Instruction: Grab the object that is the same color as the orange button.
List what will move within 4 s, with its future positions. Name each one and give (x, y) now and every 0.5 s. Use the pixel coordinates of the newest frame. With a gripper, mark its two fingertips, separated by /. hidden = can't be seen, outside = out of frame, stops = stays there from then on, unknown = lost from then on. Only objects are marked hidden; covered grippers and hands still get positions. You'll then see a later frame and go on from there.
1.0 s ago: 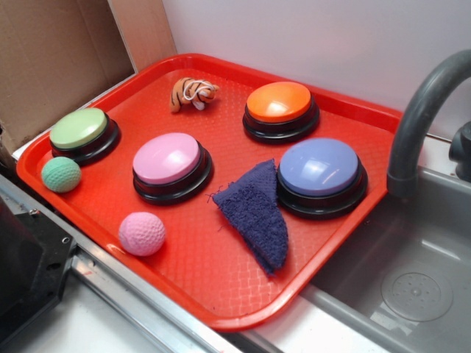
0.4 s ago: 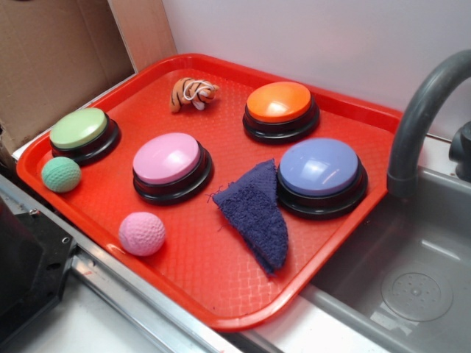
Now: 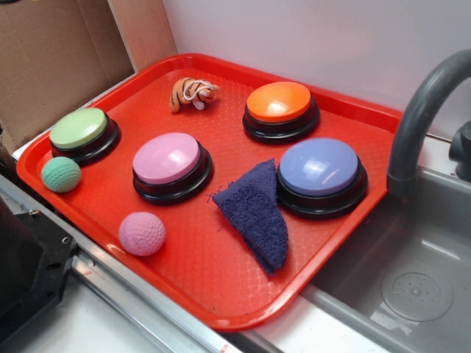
orange striped plush tiger: (194, 94) (194, 94) (194, 94) (194, 94) (194, 94) (203, 90) (203, 89) (189, 49) (180, 25)
robot's right gripper: outside outside (164, 2)/(179, 21) (175, 42)/(188, 62) (179, 73)/(191, 93) (197, 97)/(205, 112) (198, 101)/(203, 112) (183, 77)/(191, 88) (155, 16)/(167, 27)

